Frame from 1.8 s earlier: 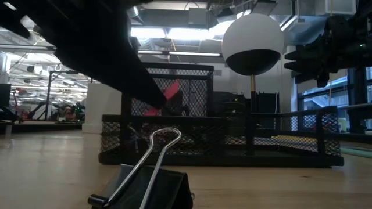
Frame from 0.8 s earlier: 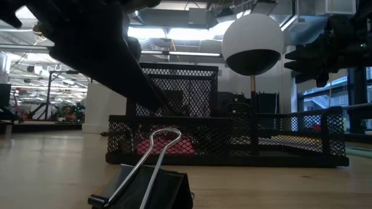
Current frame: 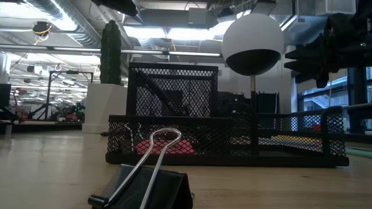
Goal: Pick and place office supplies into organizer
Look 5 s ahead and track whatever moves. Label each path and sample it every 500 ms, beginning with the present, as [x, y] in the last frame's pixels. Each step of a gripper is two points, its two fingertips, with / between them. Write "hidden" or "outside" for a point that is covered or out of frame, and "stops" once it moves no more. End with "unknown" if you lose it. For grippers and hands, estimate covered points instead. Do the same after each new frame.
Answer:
light blue pen: [266, 141] [266, 141] [266, 141] [266, 141] [266, 141] [266, 141] [266, 141] [266, 141] [264, 137] [255, 115] [246, 93]
robot's left gripper: [135, 14]/[133, 10] [119, 57]/[117, 54] [113, 76]/[111, 74] [118, 69]/[117, 67] [122, 60]/[122, 59] stops
robot's right gripper: [286, 57]/[286, 65] [286, 58]/[286, 65] [286, 58]/[286, 65] [281, 60]/[280, 66] [260, 74]/[263, 79] [244, 106]/[249, 107] [243, 135]/[248, 134] [239, 141]/[246, 140] [242, 142]/[244, 142] [242, 140]/[243, 140] [231, 112]/[231, 112]

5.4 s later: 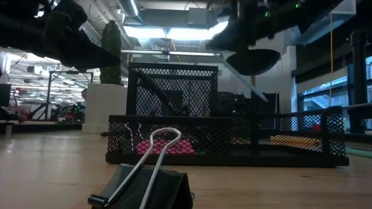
light blue pen: [239, 75] [218, 27] [197, 39] [176, 51] [169, 73] [163, 85] [161, 90] stops
robot's left gripper: [121, 62]/[120, 61] [121, 62]/[120, 61] [120, 64]/[120, 63] [119, 71]/[118, 70] [118, 72]/[118, 70] [118, 72]/[118, 70] [118, 72]/[118, 70] [118, 73]/[117, 72] [117, 73]/[117, 72] [117, 74]/[117, 73] [117, 76]/[116, 75]
robot's right gripper: [206, 46]/[206, 46] outside outside outside [138, 28]/[138, 29] [137, 32]/[137, 35] [138, 29]/[138, 40] outside/[193, 16] [270, 50]/[269, 62] [296, 102]/[305, 104] [316, 153]/[328, 149]

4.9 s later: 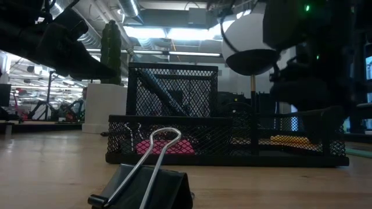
robot's left gripper: [117, 76]/[116, 75] [116, 77]/[115, 76] [113, 82]/[112, 81] [112, 82]/[111, 80] [112, 83]/[111, 82] [111, 85]/[110, 84] stops
robot's right gripper: [317, 147]/[328, 143] [315, 153]/[329, 150] [314, 152]/[325, 150] [322, 148]/[333, 147] [317, 147]/[328, 149] [328, 144]/[341, 144] [334, 160]/[348, 159] [330, 158]/[343, 158] [325, 157]/[337, 156] [326, 158]/[338, 157] [330, 159]/[342, 159]

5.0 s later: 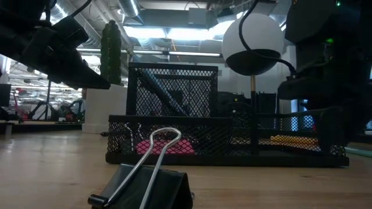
mint green pencil: [337, 148] [337, 147] [340, 125] [321, 70] [234, 5] [184, 8] [185, 44] [175, 57] [166, 69] [156, 81] [155, 84]
robot's right gripper: [330, 159]/[342, 159] [335, 159]/[336, 159] [326, 142]/[326, 142] [265, 62]/[265, 62] outside outside outside [172, 8]/[172, 8] [165, 28]/[165, 29] [165, 25]/[166, 33] [217, 9]/[216, 28]

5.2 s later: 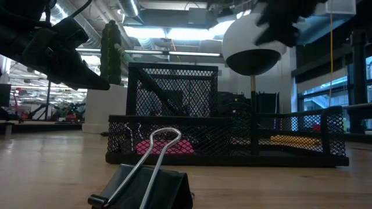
yellow utility knife: [294, 141] [294, 141] [294, 141] [294, 141] [293, 141] [292, 141] [293, 141] [295, 142] [286, 129] [241, 65] [196, 2]
robot's right gripper: [257, 27]/[256, 43] [273, 83]/[280, 86] [280, 110]/[287, 109] [279, 123]/[286, 119] [284, 142]/[291, 138] [283, 144]/[291, 143] [287, 146]/[293, 145] [289, 148]/[291, 148] [274, 138]/[276, 138] [220, 67]/[221, 69] outside

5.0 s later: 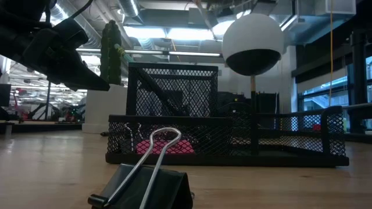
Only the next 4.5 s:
yellow utility knife: [196, 2] [165, 14] [156, 42] [153, 62] [149, 65] [149, 65] [149, 65] [149, 65] [149, 65] hidden
robot's left gripper: [110, 88]/[109, 87] [110, 88]/[109, 87] [110, 88]/[109, 87] [110, 89]/[109, 87] [110, 66]/[108, 64] outside outside outside outside [201, 92]/[210, 61]
robot's right gripper: outside outside [141, 31]/[142, 34] [142, 38]/[143, 43] outside/[173, 4] outside/[228, 3] [275, 39]/[268, 47] [327, 45]/[312, 54] outside/[347, 52] outside/[353, 49]

